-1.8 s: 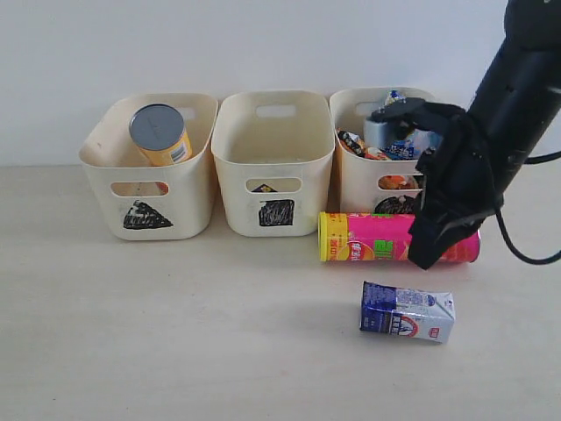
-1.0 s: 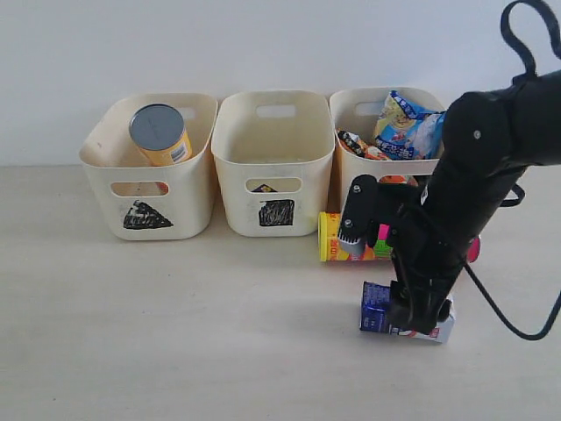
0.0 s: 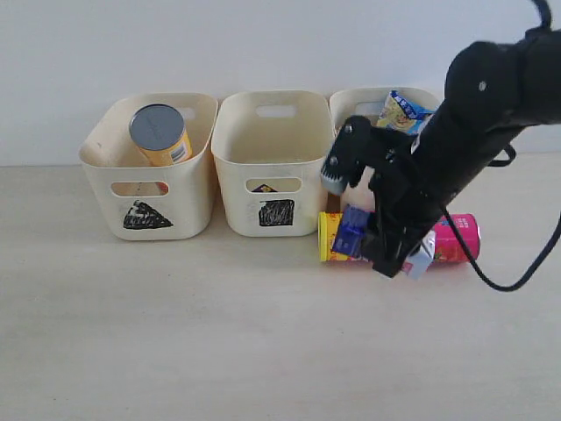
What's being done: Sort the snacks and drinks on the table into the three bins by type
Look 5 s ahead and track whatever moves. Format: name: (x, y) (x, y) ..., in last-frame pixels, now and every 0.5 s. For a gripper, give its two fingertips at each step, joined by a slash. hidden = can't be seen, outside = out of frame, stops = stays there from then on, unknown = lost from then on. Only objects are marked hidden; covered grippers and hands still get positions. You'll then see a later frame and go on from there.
blue and white milk carton: (384, 243) (341, 174) (299, 104) (286, 119) (297, 168) (300, 179) stops
robot's right gripper: (367, 255)/(377, 225) (315, 99)/(345, 84) (276, 87)/(303, 72) (270, 127)/(294, 114) (265, 127)/(299, 106) (267, 114)/(268, 113) (384, 215)/(384, 215) (402, 226)/(402, 226) (383, 258)/(383, 258) (367, 292)/(369, 235) (371, 274)/(375, 220)

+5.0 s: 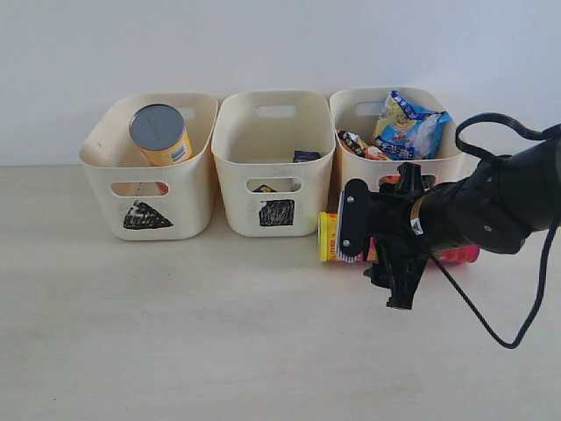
pink Lay's chip can: (399, 238) (399, 238) (395, 241) (388, 236) (314, 195) (183, 114) (104, 56) (91, 48) (101, 79) (113, 122) (123, 157)
robot's right gripper: (371, 274)/(375, 220) (375, 269)/(378, 218) (374, 270)/(375, 226) (367, 255)/(372, 210) (301, 222)/(312, 171) (131, 115)/(174, 69) (56, 37)/(107, 16) (52, 17)/(101, 2) (80, 73)/(123, 54) (82, 79)/(130, 57) (131, 73)/(135, 71)

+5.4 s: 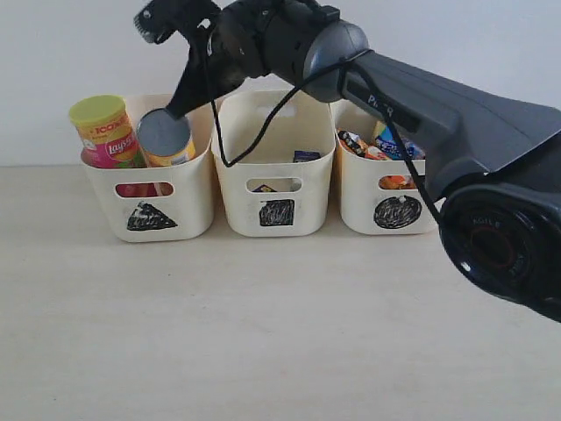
robot's right gripper: (208, 83)/(208, 83) (217, 136)/(217, 136) (149, 116)/(150, 116) (149, 156)/(149, 156) (196, 152)/(196, 152) (483, 141)/(484, 141) outside outside outside stops

